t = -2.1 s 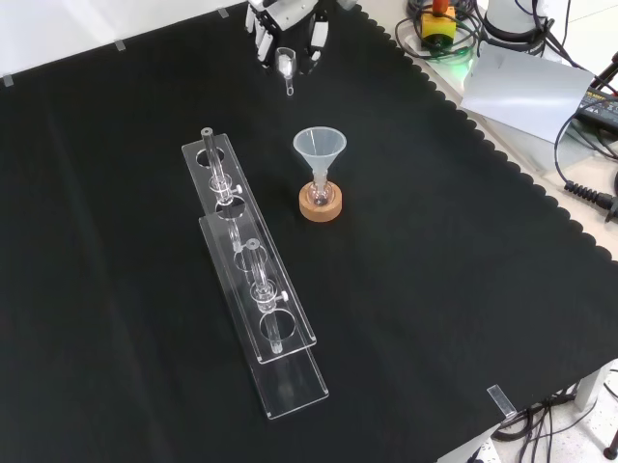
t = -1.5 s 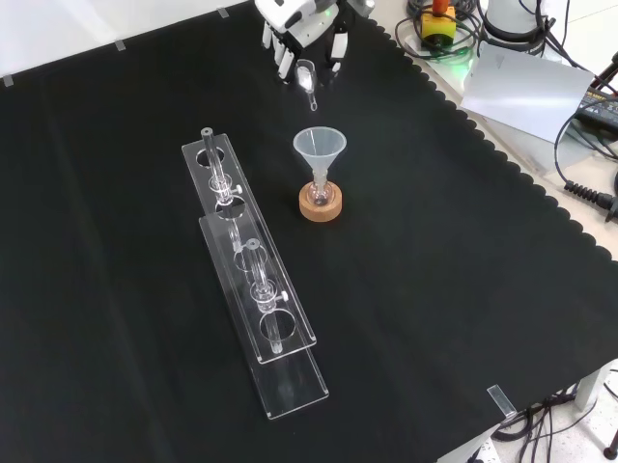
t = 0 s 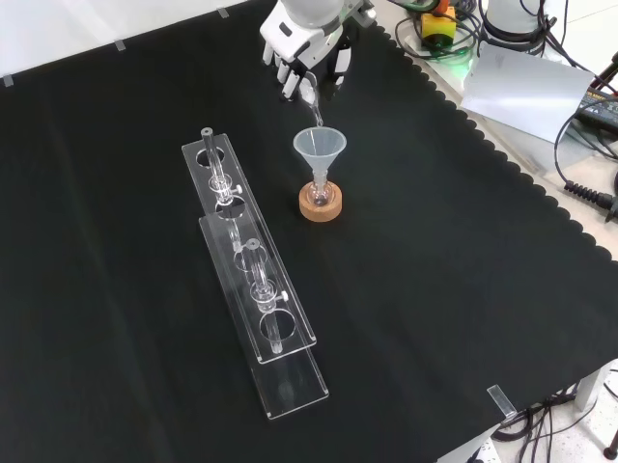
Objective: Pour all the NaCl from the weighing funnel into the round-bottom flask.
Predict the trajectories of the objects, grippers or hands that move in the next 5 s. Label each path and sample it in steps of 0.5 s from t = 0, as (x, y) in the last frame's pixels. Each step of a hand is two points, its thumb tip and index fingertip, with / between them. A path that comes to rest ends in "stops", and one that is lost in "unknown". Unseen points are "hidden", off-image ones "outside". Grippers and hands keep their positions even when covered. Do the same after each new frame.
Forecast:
glass weighing funnel: (311, 95) (311, 98) (311, 101) (310, 103) (312, 105) (314, 107) stops
five-fingered robot hand: (329, 95)/(289, 98) (331, 96)/(290, 102) (331, 98)/(291, 104) (329, 99)/(290, 107) (331, 98)/(292, 109) (332, 97)/(294, 110) (333, 96)/(295, 112) (333, 94)/(295, 112) (334, 94)/(294, 113) stops

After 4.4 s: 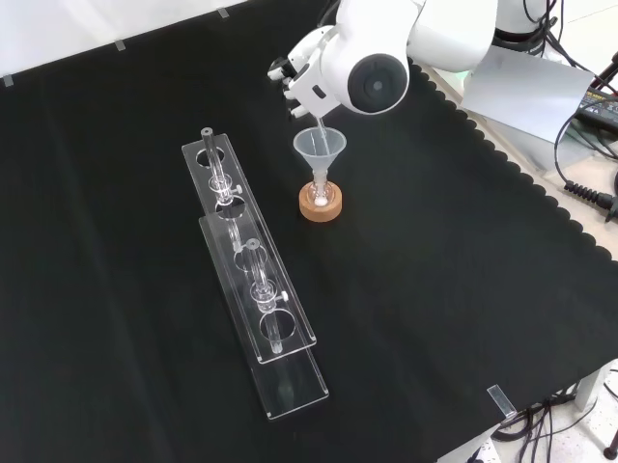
five-fingered robot hand: (334, 94)/(294, 115) (334, 95)/(295, 117) (335, 96)/(296, 120) (336, 98)/(298, 123) (337, 100)/(300, 126) (338, 101)/(300, 127) (338, 102)/(301, 128) (339, 103)/(301, 129) (339, 104)/(302, 130) (340, 105)/(303, 131) (336, 97)/(298, 121)

